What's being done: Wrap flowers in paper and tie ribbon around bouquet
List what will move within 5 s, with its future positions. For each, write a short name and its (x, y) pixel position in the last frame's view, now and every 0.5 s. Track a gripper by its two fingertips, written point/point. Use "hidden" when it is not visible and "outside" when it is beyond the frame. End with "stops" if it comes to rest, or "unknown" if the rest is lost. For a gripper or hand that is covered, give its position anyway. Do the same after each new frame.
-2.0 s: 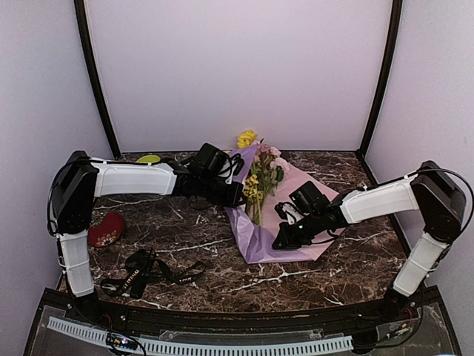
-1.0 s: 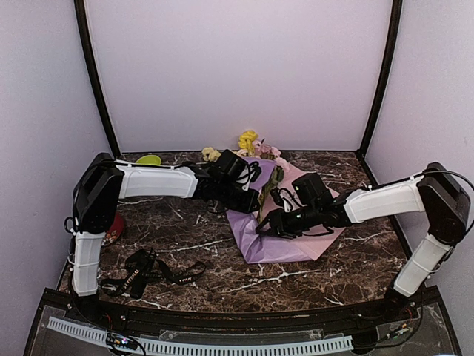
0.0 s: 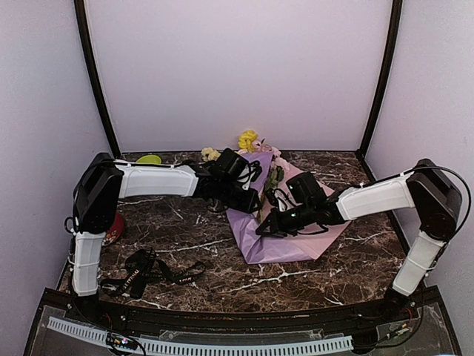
robot's left gripper: (256, 207)/(261, 208) (250, 202)/(259, 209) (266, 244)/(268, 254) (263, 255)/(264, 264) (264, 260)/(265, 269) (265, 264)/(265, 272) (264, 269)/(265, 278) (257, 237)/(259, 243) (261, 255)/(262, 262) (261, 258)/(262, 265) (263, 243)/(265, 249)
robot's right gripper: (257, 233)/(257, 233) (261, 233)/(261, 233) (264, 234)/(264, 234) (265, 235)/(266, 235) (266, 235)/(266, 235) (272, 239)/(272, 239) (279, 245)/(279, 245) stops

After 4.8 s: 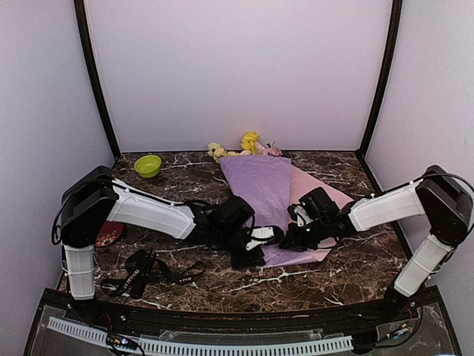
robot's left gripper: (262, 256)/(263, 263) (260, 244)/(262, 250) (262, 246)/(264, 252) (262, 247)/(264, 252) (262, 247)/(264, 252) (262, 246)/(265, 254) (269, 239)/(272, 247) (274, 242)/(276, 250) stops
robot's right gripper: (281, 246)/(281, 246) (281, 247)/(281, 247) (282, 247)/(282, 247) (287, 239)/(290, 239) (276, 231)/(280, 231) (281, 249)/(284, 249) (281, 248)/(283, 249) (285, 248)/(287, 248) (303, 231)/(317, 240) (309, 257)/(325, 267) (304, 258)/(321, 271)

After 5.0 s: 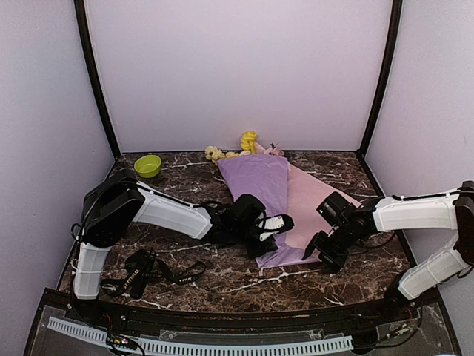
purple and pink wrapping paper: (282, 206) (282, 206) (281, 205) (275, 201) (270, 198) (264, 197) (259, 195) (258, 199) (254, 200) stops
robot's left gripper: (274, 243)/(276, 251) (274, 243)/(276, 251) (274, 244)/(276, 251) (274, 244)/(276, 251) (274, 244)/(276, 249) (272, 243)/(274, 247) (266, 238)/(270, 245) (242, 216)/(250, 222) (232, 216)/(240, 220) (228, 216)/(236, 219) (206, 206)/(215, 206)
robot's right gripper: (305, 258)/(321, 270) (308, 257)/(317, 266) (312, 260)/(312, 260) (302, 244)/(302, 244) (286, 236)/(286, 236) (266, 243)/(266, 243) (265, 251)/(265, 251) (266, 255)/(266, 255) (257, 256)/(257, 256) (252, 263)/(252, 263) (252, 263)/(252, 263)

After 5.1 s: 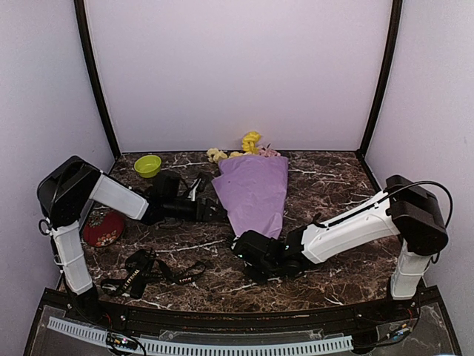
robot's left gripper: (218, 215)/(227, 214) (237, 221)/(239, 221) (233, 216)/(233, 215) (232, 219)/(232, 219) stops
robot's right gripper: (252, 263)/(252, 263) (252, 262)/(252, 262) (251, 267)/(256, 259) (246, 252)/(256, 239) (250, 255)/(252, 252) (269, 272)/(272, 268) (243, 249)/(243, 249) (262, 271)/(262, 271) (250, 244)/(250, 244) (268, 264)/(268, 264) (254, 247)/(254, 247)

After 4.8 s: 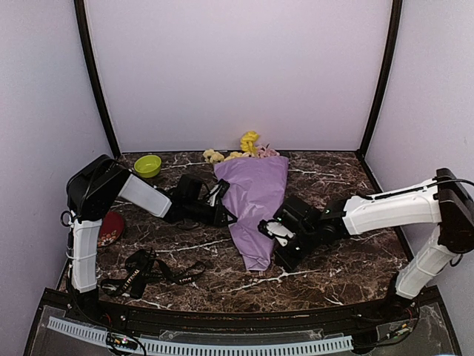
robot's left gripper: (235, 220)/(235, 220) (235, 220)/(235, 220) (235, 220)/(235, 220) (235, 220)/(235, 220) (221, 208)/(227, 209) (225, 206)/(232, 209) (232, 238)/(238, 239) (237, 238)/(243, 240) stops
robot's right gripper: (276, 263)/(276, 263) (258, 260)/(258, 260) (273, 265)/(273, 265) (243, 247)/(243, 247) (244, 254)/(244, 254) (243, 254)/(243, 254) (242, 257)/(242, 257) (245, 256)/(245, 256) (264, 233)/(274, 231) (266, 250)/(279, 257) (268, 255)/(269, 256)

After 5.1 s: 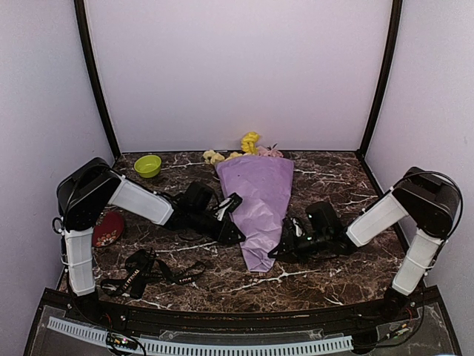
black printed ribbon: (148, 274) (148, 274) (148, 274) (148, 274) (149, 272) (150, 270) (159, 248) (169, 229) (179, 243) (198, 257) (215, 266)
robot's left gripper: (238, 239)/(243, 241) (228, 234)/(237, 239) (179, 250)/(193, 254) (150, 255)/(164, 255) (154, 261)/(166, 260) (166, 257)/(166, 257) (194, 197)/(195, 197) (185, 125)/(185, 125) (237, 213)/(237, 213) (277, 248)/(277, 248) (282, 244)/(281, 264)
robot's right gripper: (269, 256)/(269, 256) (270, 256)/(270, 256) (271, 254)/(271, 254) (272, 255)/(272, 255) (272, 255)/(272, 255) (272, 255)/(272, 255) (272, 255)/(272, 255) (272, 255)/(272, 255) (272, 254)/(272, 254) (269, 245)/(269, 245) (271, 245)/(271, 245)

